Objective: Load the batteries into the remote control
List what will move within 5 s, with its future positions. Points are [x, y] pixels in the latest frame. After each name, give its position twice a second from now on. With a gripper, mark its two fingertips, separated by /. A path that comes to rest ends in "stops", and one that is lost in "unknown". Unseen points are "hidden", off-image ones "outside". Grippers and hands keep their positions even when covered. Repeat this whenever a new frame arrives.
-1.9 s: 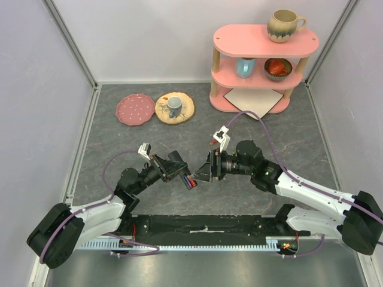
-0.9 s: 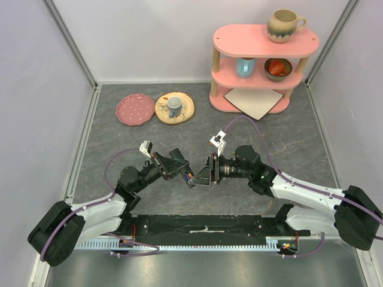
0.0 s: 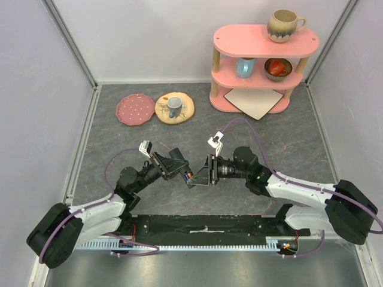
robot's right gripper: [187, 182]/[190, 180] [187, 182]/[188, 181] [186, 182]/[186, 182] [185, 182]/[188, 182] [185, 179]/[187, 179] [186, 179]/[186, 179] [186, 173]/[190, 173] [193, 164]/[201, 161] [219, 160]/[231, 156] [217, 166]/[228, 163] [215, 167]/[225, 164]

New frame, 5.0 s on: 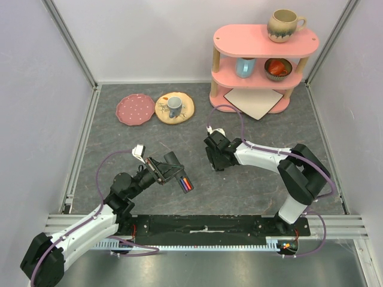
black remote control: [179, 172] [179, 172] [179, 172] [183, 173] [188, 168] stops
black battery cover: [220, 165] [220, 165] [220, 165] [223, 165] [212, 165] [204, 174] [198, 179] stops
red-orange battery: [187, 184] [187, 184] [188, 184] [191, 184] [196, 179] [198, 180] [199, 180] hidden hidden hidden hidden
blue-purple battery: [184, 185] [184, 185] [185, 185] [188, 185] [193, 180] [195, 181] [196, 181] hidden hidden hidden hidden
robot's left gripper: [183, 166]/[183, 165] [183, 166]/[183, 165] [183, 166]/[183, 165] [187, 168]/[187, 167] [192, 161]/[192, 161] [195, 164]/[195, 164] stops
robot's right gripper: [215, 167]/[226, 164] [214, 166]/[224, 164] [216, 165]/[223, 164] [221, 162]/[228, 160] [211, 165]/[218, 161] [202, 177]/[208, 172] [197, 180]/[203, 175] stops

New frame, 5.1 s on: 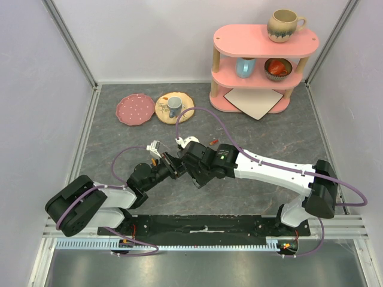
black remote control: [190, 170] [192, 171] [193, 172] [194, 170] [195, 169] [197, 166] [198, 166] hidden hidden [182, 161] [178, 155]
black battery cover: [197, 180] [199, 182] [200, 182] [201, 180] [202, 180] [204, 178] hidden hidden hidden [189, 172] [181, 167]
robot's left gripper: [195, 162]/[196, 162] [197, 164]/[197, 164] [198, 165]/[198, 165] [199, 164]/[199, 163] [199, 163]/[200, 162] [201, 159]/[201, 159] [202, 159]/[203, 158] [193, 159]/[194, 158] [193, 162]/[194, 161] [185, 162]/[187, 161] [179, 150]/[181, 149]
robot's right gripper: [196, 182]/[202, 177] [197, 183]/[203, 178] [198, 183]/[204, 178] [199, 180]/[205, 175] [199, 179]/[206, 175] [196, 174]/[205, 167] [203, 169]/[213, 162] [198, 171]/[210, 162] [198, 169]/[210, 161] [206, 168]/[219, 162] [228, 169]/[244, 164]

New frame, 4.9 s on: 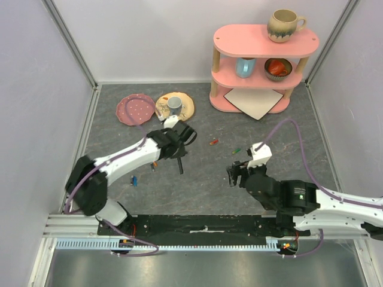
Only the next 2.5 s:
black battery cover: [181, 167] [177, 162] [177, 161] [180, 163] [183, 164] [183, 164]
robot's left gripper: [177, 153]/[179, 153] [176, 147]/[178, 147] [178, 149]/[180, 150] [179, 152]/[184, 153] [181, 151]/[189, 153] [170, 152]/[187, 154]
robot's right gripper: [227, 167]/[243, 162] [223, 174]/[239, 168] [227, 173]/[243, 167] [233, 172]/[248, 167] [235, 171]/[250, 167] [229, 173]/[245, 167]

